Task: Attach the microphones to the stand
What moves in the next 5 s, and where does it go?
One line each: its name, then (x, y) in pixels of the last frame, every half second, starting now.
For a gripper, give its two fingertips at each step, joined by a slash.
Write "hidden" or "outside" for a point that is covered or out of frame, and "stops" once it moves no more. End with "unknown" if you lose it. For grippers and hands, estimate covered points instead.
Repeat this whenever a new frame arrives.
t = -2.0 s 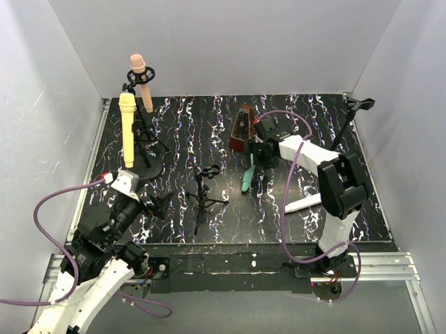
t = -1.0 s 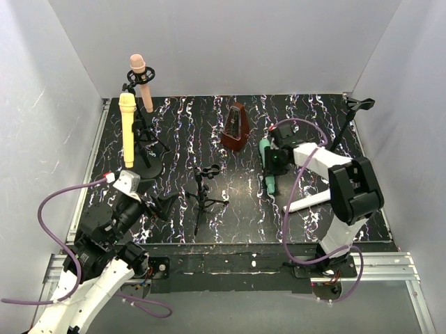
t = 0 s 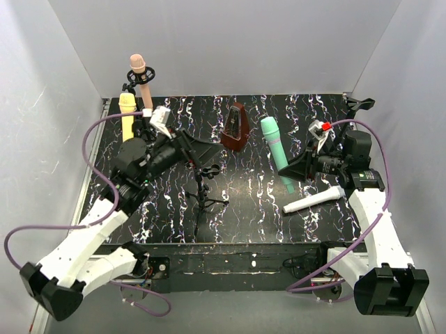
green microphone: (277, 152) (279, 153) (281, 154) (281, 154) (270, 155) (234, 153) (223, 139) (219, 134) (217, 135) (216, 136) (224, 135)
robot's left gripper: (211, 143)/(223, 147) (246, 146)/(259, 156) (269, 151)/(285, 161) (282, 145)/(289, 149) (277, 150)/(282, 154) (237, 148)/(242, 154) (224, 131)/(230, 138) (223, 127)/(230, 135) (222, 130)/(229, 137) (220, 131)/(227, 138) (232, 128)/(238, 134)
robot's right gripper: (278, 171)/(281, 166) (281, 174)/(282, 168) (282, 173)/(283, 167) (283, 173)/(283, 168) (283, 182)/(283, 167) (283, 187)/(285, 171) (283, 192)/(287, 175) stops

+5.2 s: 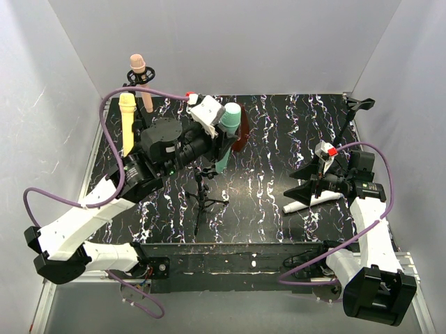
green microphone: (227, 135) (225, 134) (223, 135) (218, 140) (219, 140) (223, 138) (224, 139) stops
robot's left gripper: (229, 130)/(236, 136) (227, 128)/(234, 134) (224, 129)/(232, 135) (219, 138)/(226, 144) (225, 138)/(232, 143) (225, 138)/(232, 143) (222, 137)/(232, 144) (206, 149)/(229, 164) (195, 147)/(218, 165) (170, 160)/(192, 180) (171, 179)/(191, 199)

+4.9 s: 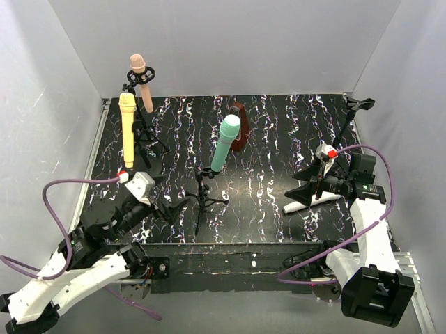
green microphone: (225, 141) (225, 141) (225, 141) (225, 141) (225, 141) (225, 141) (225, 141) (225, 141) (226, 139) (225, 121) (210, 81)
small black tripod microphone stand: (203, 194) (203, 194) (203, 194) (203, 194) (203, 194) (203, 194) (203, 194) (203, 194) (203, 192) (201, 174) (196, 140)
robot's left gripper: (170, 176)/(191, 196) (173, 184)/(193, 204) (183, 184)/(201, 205) (188, 183)/(206, 204) (190, 183)/(208, 203) (190, 184)/(208, 203) (189, 182)/(208, 201) (194, 177)/(210, 192) (205, 176)/(206, 177) (202, 157)/(203, 158) (195, 119)/(196, 119)

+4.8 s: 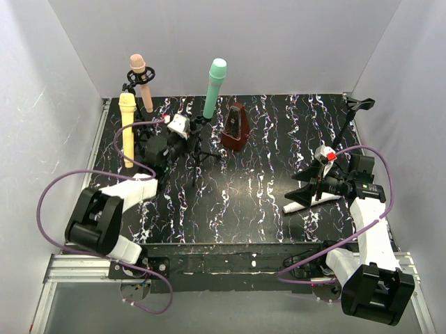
green microphone: (214, 87) (204, 70) stops
small black tripod microphone stand: (199, 145) (190, 130) stops
robot's left gripper: (198, 129)/(199, 129) (191, 113)/(192, 114) (190, 114)/(195, 116) (181, 109)/(198, 117) (174, 116)/(194, 126) (167, 133)/(188, 146) (172, 157)/(190, 170) (175, 165)/(192, 179) (176, 169)/(193, 182) stops
robot's right gripper: (285, 194)/(292, 177) (285, 194)/(292, 177) (285, 194)/(292, 177) (285, 194)/(292, 177) (285, 194)/(292, 177) (287, 193)/(295, 176) (290, 194)/(299, 178) (299, 190)/(312, 174) (306, 174)/(324, 163) (324, 143)/(349, 142) (338, 122)/(365, 124)

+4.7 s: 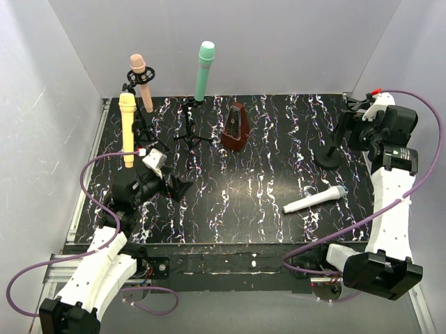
black round-base microphone stand: (339, 137) (339, 137) (339, 137) (341, 136) (332, 135) (310, 139) (284, 153) (259, 166) (255, 166) stops
robot's right gripper: (331, 134)/(357, 136) (337, 126)/(363, 125) (330, 128)/(352, 124) (338, 120)/(347, 118) (331, 120)/(334, 119) (294, 134)/(296, 133) (266, 166)/(266, 163) (245, 157)/(245, 154) (240, 169)/(240, 164) (252, 179)/(252, 157) (273, 185)/(277, 163)

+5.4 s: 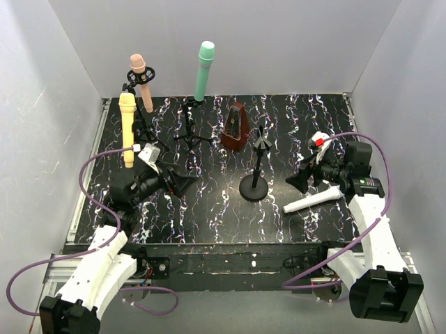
black round-base microphone stand: (256, 169) (256, 169) (256, 169) (256, 169) (257, 169) (245, 174) (235, 178) (233, 179) stops
robot's left gripper: (183, 167)/(198, 178) (219, 185)/(233, 202) (240, 173)/(258, 188) (255, 157)/(271, 167) (263, 159)/(264, 160) (245, 163)/(245, 164) (245, 171)/(246, 172) (233, 167)/(238, 183) (207, 164)/(220, 185) (194, 169)/(210, 189) (194, 172)/(209, 191)
robot's right gripper: (286, 180)/(299, 164) (291, 182)/(305, 170) (292, 181)/(306, 170) (292, 181)/(306, 170) (292, 181)/(306, 170) (293, 181)/(306, 169) (293, 181)/(306, 169) (293, 181)/(306, 169) (297, 182)/(311, 173) (319, 177)/(335, 188) (319, 191)/(331, 203)

